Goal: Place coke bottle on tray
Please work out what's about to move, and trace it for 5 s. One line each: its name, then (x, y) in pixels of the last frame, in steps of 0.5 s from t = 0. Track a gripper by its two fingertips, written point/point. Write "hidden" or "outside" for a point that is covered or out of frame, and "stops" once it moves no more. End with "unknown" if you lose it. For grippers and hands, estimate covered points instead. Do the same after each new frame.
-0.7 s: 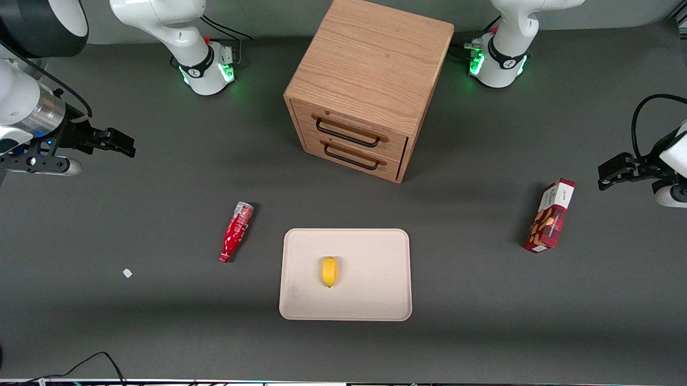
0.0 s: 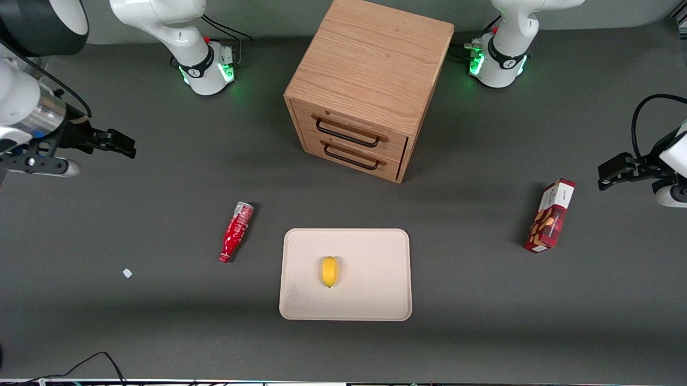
red coke bottle: (236, 231) (236, 231) (236, 231) (236, 231) (236, 231) (236, 231) (236, 231) (228, 228) (186, 207) (145, 190) (212, 235)
gripper: (95, 151)/(134, 155) (157, 179)/(192, 183) (199, 203)/(230, 210) (213, 213)/(241, 224) (216, 219)/(242, 230) (221, 222)/(246, 234) (226, 223)/(246, 232) (223, 223)/(238, 229) (172, 196)/(191, 203) (137, 182)/(159, 188) (206, 232)/(227, 236)

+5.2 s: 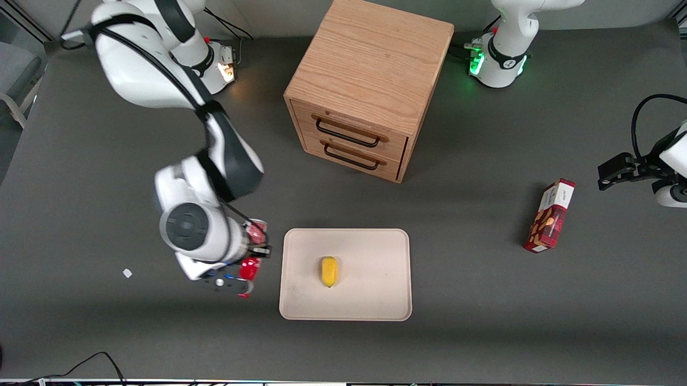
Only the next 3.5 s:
red coke bottle: (252, 256) (285, 263) (292, 267) stops
gripper: (243, 250)/(263, 254) (276, 256)/(293, 258) (284, 262)/(301, 263) (285, 263)/(302, 265) (278, 263)/(307, 265) (277, 264)/(306, 266) (239, 243)/(272, 247) (160, 193)/(197, 192)

